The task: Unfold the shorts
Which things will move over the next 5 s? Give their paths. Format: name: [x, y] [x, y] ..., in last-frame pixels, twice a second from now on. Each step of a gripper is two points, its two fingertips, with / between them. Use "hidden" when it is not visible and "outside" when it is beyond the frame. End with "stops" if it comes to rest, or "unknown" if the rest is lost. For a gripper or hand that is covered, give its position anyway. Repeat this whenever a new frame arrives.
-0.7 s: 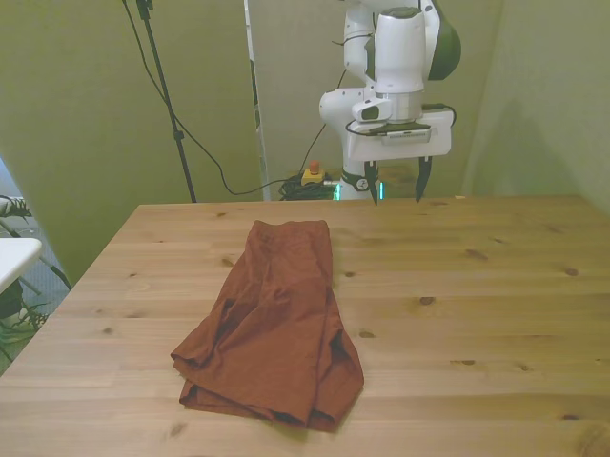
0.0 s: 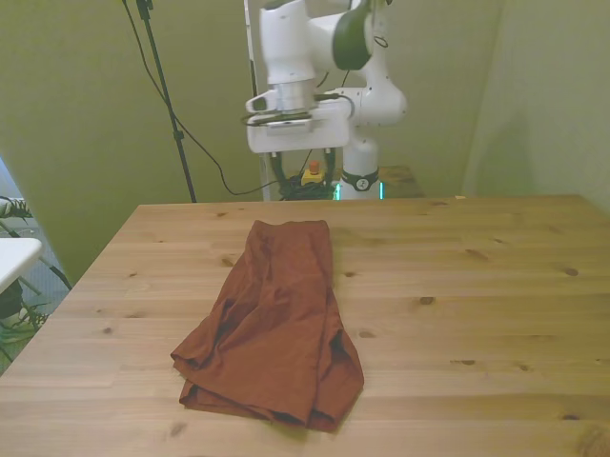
rust-brown shorts: [278, 333] [278, 333] [278, 333] [278, 333] [279, 333] [281, 331] [285, 329] [288, 328] stops
gripper: [291, 192]/[328, 191] [252, 224]/[282, 211] [253, 236]/[281, 222] [260, 236]/[283, 224] [265, 232]/[275, 227] [280, 217]/[280, 216] [314, 204]/[314, 204] [353, 208]/[353, 208] [386, 214]/[386, 214] [390, 222]/[404, 216] [419, 228]/[447, 213]

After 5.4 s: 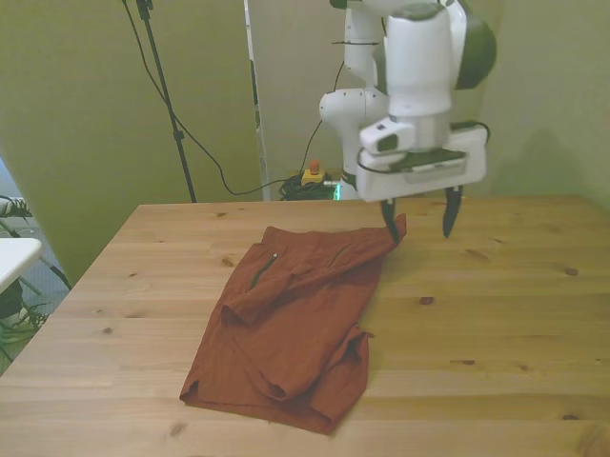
rust-brown shorts: [291, 325] [291, 325] [291, 325] [291, 325] [291, 325] [291, 325] [291, 325] [296, 324] [314, 327] [343, 332] [360, 336]
gripper: [400, 242]/[445, 233] [226, 247]/[263, 256] [223, 276]/[255, 284] [233, 299]/[266, 306] [237, 302]/[263, 306] [241, 302]/[253, 304] [245, 303]/[246, 303] [302, 310]/[302, 310] [433, 319]/[433, 319] [491, 336]/[491, 336] [528, 341]/[528, 341]

